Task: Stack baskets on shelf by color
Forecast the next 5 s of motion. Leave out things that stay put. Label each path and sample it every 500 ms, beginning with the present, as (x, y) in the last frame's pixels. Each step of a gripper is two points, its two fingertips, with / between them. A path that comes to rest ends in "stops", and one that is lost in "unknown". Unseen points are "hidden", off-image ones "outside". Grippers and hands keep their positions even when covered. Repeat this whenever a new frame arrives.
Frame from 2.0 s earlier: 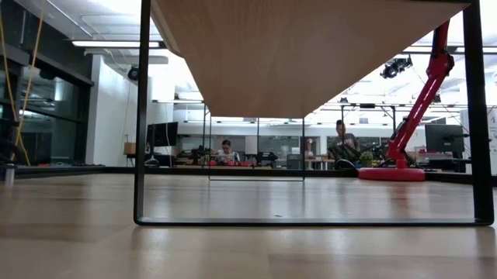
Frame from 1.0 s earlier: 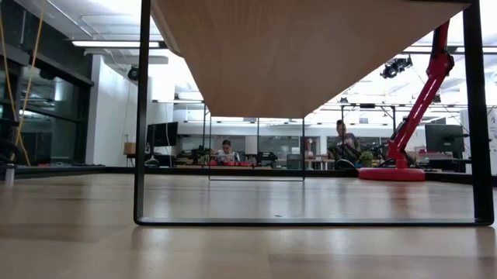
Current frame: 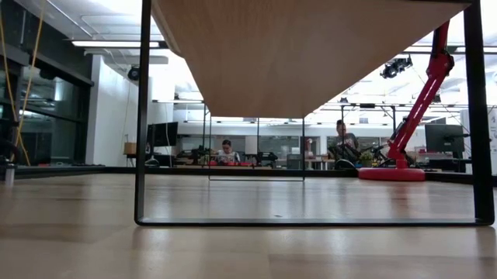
left gripper: outside outside outside (193, 6)/(193, 11) (194, 8)/(194, 12) outside outside outside outside (130, 14)/(130, 17) (124, 40)/(125, 44)

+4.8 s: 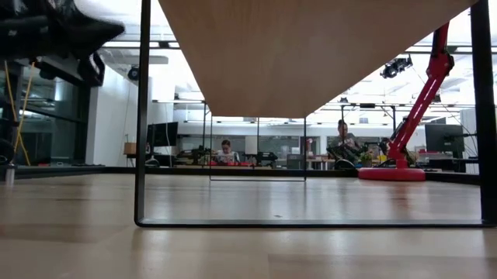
left gripper: (123, 27)/(124, 31) (125, 58)/(126, 64) (126, 67)/(126, 73) (126, 73)/(126, 79) (125, 67)/(125, 72) (124, 60)/(124, 66) (123, 55)/(123, 61) stops
right gripper: outside outside outside outside outside outside (373, 64)/(373, 69) (382, 68)/(382, 74) (386, 70)/(386, 76) stops

